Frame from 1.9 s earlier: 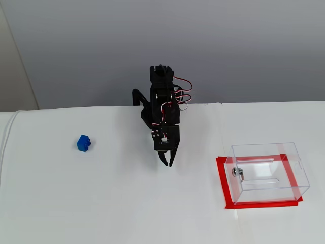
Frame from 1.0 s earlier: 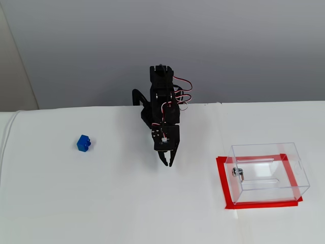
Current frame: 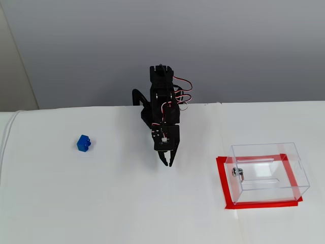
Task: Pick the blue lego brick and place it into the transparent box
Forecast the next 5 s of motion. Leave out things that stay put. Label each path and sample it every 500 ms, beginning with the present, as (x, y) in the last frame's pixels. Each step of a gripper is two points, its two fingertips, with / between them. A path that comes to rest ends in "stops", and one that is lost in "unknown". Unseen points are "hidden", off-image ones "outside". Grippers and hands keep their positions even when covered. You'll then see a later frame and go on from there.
black robot gripper: (167, 166)/(170, 166) (167, 166)/(170, 166) (167, 166)/(170, 166) (167, 166)/(170, 166) (167, 166)/(170, 166) (170, 164)/(173, 165) (176, 162)/(179, 162) (181, 160)/(184, 160) (179, 174)/(183, 175) (160, 178)/(163, 179) (99, 162)/(101, 164)

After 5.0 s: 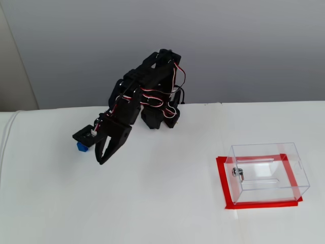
black robot gripper: (99, 162)/(101, 164) (77, 142)/(78, 144) (75, 135)/(75, 136) (81, 135)/(81, 138) (83, 132)/(81, 137) (84, 134)/(81, 140) (84, 137)/(81, 144) (85, 139)/(81, 149) (86, 141)/(82, 150) (88, 143)/(85, 152) (83, 142)/(79, 151)

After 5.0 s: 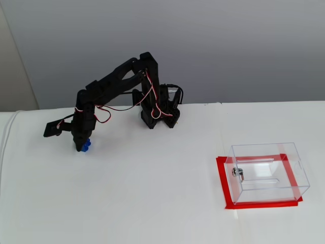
blue lego brick: (84, 143) (84, 143) (84, 143) (83, 146) (82, 147) (80, 145) (73, 137) (76, 131) (118, 129) (165, 130) (219, 140)
black robot gripper: (83, 142)/(79, 151) (83, 142)/(78, 151) (83, 142)/(78, 151) (84, 144)/(79, 153) (84, 145)/(79, 153) (81, 142)/(77, 150) (73, 133)/(73, 142) (74, 127)/(79, 135) (111, 127)/(125, 130) (157, 132)/(174, 128) (211, 145)/(226, 136)

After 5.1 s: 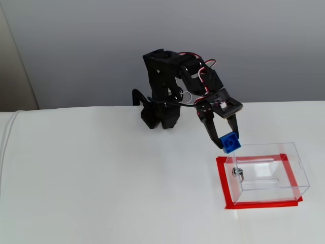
blue lego brick: (230, 143) (257, 144) (264, 155) (253, 177) (266, 191) stops
black robot gripper: (222, 148)/(237, 138) (251, 150)/(262, 140) (261, 158)/(271, 148) (259, 163)/(272, 148) (259, 163)/(272, 148) (265, 157)/(272, 149) (229, 153)/(236, 148) (194, 149)/(200, 148) (168, 143)/(174, 143) (163, 160)/(169, 160) (162, 165)/(168, 165)

